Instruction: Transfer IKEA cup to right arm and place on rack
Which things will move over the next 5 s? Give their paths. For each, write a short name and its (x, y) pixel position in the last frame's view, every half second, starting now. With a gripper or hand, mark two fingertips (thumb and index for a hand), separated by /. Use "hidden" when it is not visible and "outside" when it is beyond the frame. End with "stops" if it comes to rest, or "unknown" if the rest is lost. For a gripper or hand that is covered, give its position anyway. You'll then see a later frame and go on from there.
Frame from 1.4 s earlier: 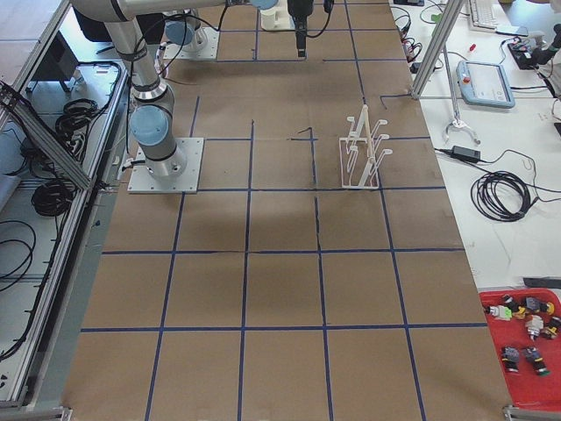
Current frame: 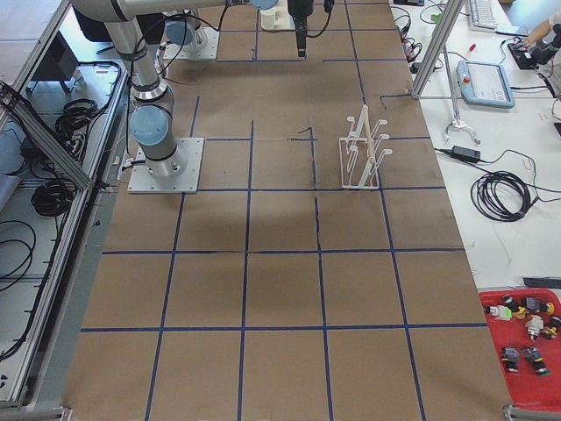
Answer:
robot's left gripper: outside outside outside outside outside/(301, 4) (301, 7)/(303, 17) (296, 15)/(298, 24) (296, 16)/(297, 24) (296, 19)/(296, 21) (298, 6)/(298, 6) outside
robot's right gripper: (302, 39)/(302, 56) (302, 39)/(302, 56) (301, 40)/(301, 57) (301, 42)/(300, 59) (301, 42)/(300, 59) (301, 42)/(300, 59) (301, 42)/(300, 59) (301, 42)/(300, 59) (301, 42)/(301, 59) (309, 42)/(309, 59) (316, 39)/(317, 58)

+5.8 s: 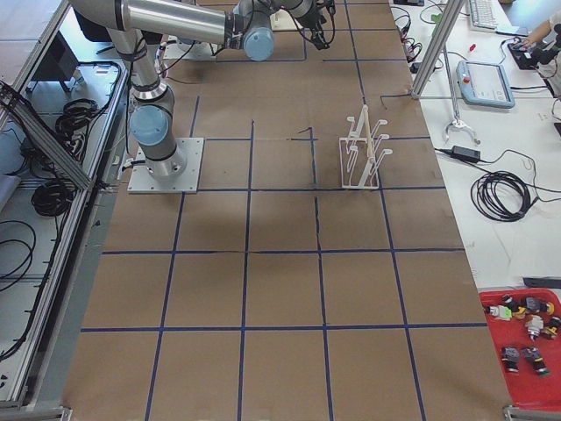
light blue cup: hidden hidden (329, 6) (322, 8) (317, 11) (314, 16) (311, 20) stops
human hand: (522, 46)/(515, 46) (530, 41)/(523, 40) (535, 33)/(529, 31) (534, 44)/(529, 45) (533, 50)/(529, 52) stops
robot's left gripper: outside outside (318, 2)/(318, 2) (313, 5)/(312, 5) (310, 7)/(310, 7) (305, 12)/(304, 12) stops
robot's right gripper: (326, 23)/(328, 46) (328, 13)/(326, 40) (325, 10)/(318, 37) (313, 21)/(302, 43) (309, 18)/(299, 39) (309, 16)/(299, 37) (318, 13)/(307, 35) (322, 14)/(311, 35) (324, 12)/(313, 33) (324, 13)/(314, 32) (324, 14)/(316, 29)

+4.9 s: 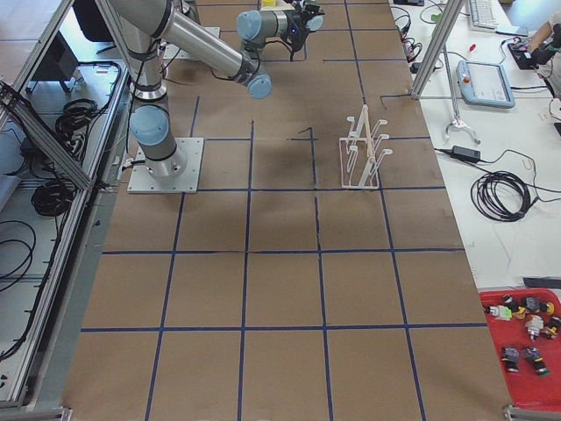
light blue cup: (313, 21) (316, 22) (321, 24) (326, 25) (345, 43) (363, 61) (378, 78) (389, 93) (389, 105) (390, 116) (381, 131)
human hand: (533, 51)/(529, 54) (533, 50)/(528, 53) (533, 50)/(528, 52) (533, 49)/(528, 51) (535, 40)/(530, 40) (534, 35)/(528, 34) (531, 32)/(525, 30) (527, 29)/(521, 26) (524, 25)/(517, 21) (521, 22)/(513, 16) (527, 16)/(520, 11)
robot's left gripper: (303, 13)/(302, 13) (308, 12)/(303, 12) (313, 6)/(301, 3) outside outside outside outside outside outside stops
robot's right gripper: (324, 14)/(316, 29) (324, 14)/(316, 29) (325, 14)/(317, 29) (338, 18)/(331, 34) (355, 33)/(351, 53) (373, 51)/(372, 70) (386, 71)/(388, 87) (405, 79)/(408, 94) (407, 96)/(410, 111) (401, 105)/(403, 119) (397, 106)/(399, 123)

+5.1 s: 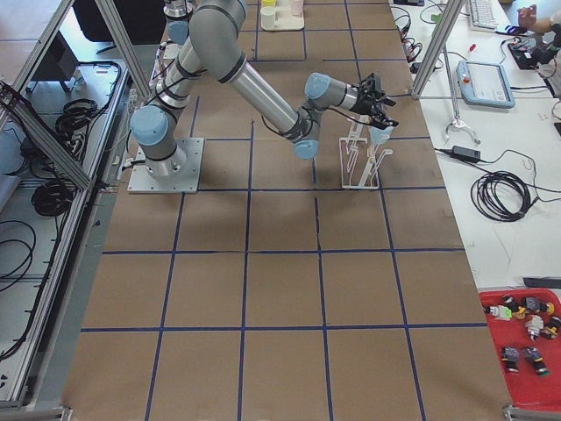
human hand: (528, 16)/(521, 11) (534, 44)/(528, 45) (530, 49)/(524, 50) stops
robot's left gripper: outside outside outside outside/(267, 5) (271, 7)/(271, 16) (272, 15)/(271, 24) (268, 17)/(267, 23) (267, 18)/(267, 18) (274, 5)/(274, 5) outside outside
robot's right gripper: (396, 105)/(398, 123) (396, 93)/(399, 113) (393, 67)/(398, 87) (379, 43)/(382, 66) (367, 16)/(369, 42) (360, 11)/(357, 39) (355, 1)/(351, 30) outside/(346, 24) outside/(330, 28) (321, 9)/(313, 36) (320, 10)/(311, 36)

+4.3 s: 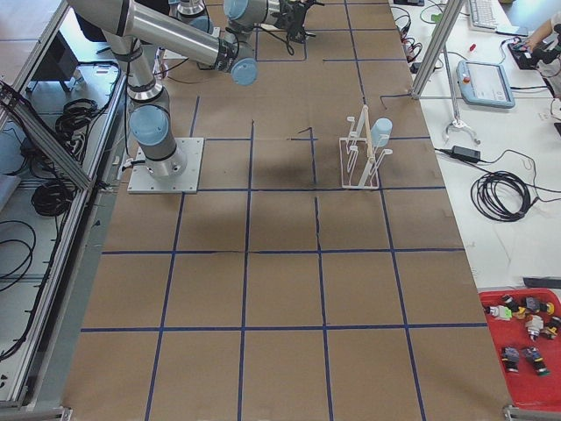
cream white cup: hidden hidden hidden hidden hidden (322, 8) (320, 12) (317, 15) stops
robot's left gripper: outside outside outside outside outside (312, 6)/(312, 6) (307, 13)/(307, 13) stops
robot's right gripper: (324, 8)/(316, 35) (320, 9)/(311, 36) (320, 9)/(310, 35) (320, 8)/(310, 34) (319, 5)/(308, 30) (318, 8)/(307, 32) (313, 13)/(300, 35) (314, 11)/(300, 32) (322, 10)/(308, 30) (330, 9)/(316, 29) (329, 9)/(315, 30)

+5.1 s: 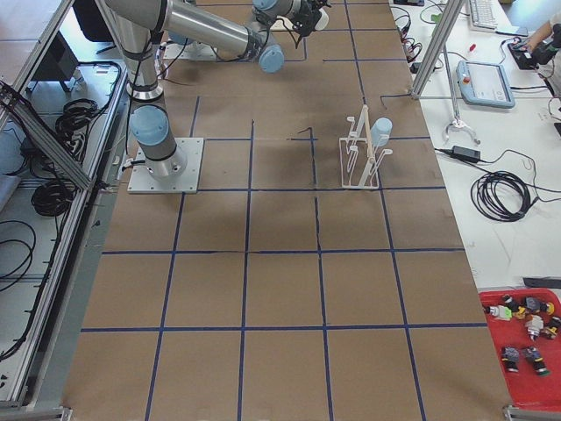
cream white cup: (317, 18) (317, 19) (317, 19) (317, 19) (316, 18) (324, 20) (332, 23) (346, 36) (363, 54) (383, 80) (403, 107)
robot's left gripper: (306, 14)/(305, 14) (306, 14)/(305, 14) (306, 14)/(306, 14) (306, 13)/(305, 13) (311, 11)/(301, 9) (313, 4)/(301, 1) outside outside outside stops
robot's right gripper: (329, 9)/(315, 30) (329, 10)/(314, 30) (327, 14)/(314, 31) (324, 13)/(314, 28) (324, 12)/(313, 27) (324, 12)/(314, 27) (334, 15)/(324, 30) (354, 25)/(344, 43) (371, 47)/(365, 67) (388, 71)/(388, 90) (410, 100)/(414, 116)

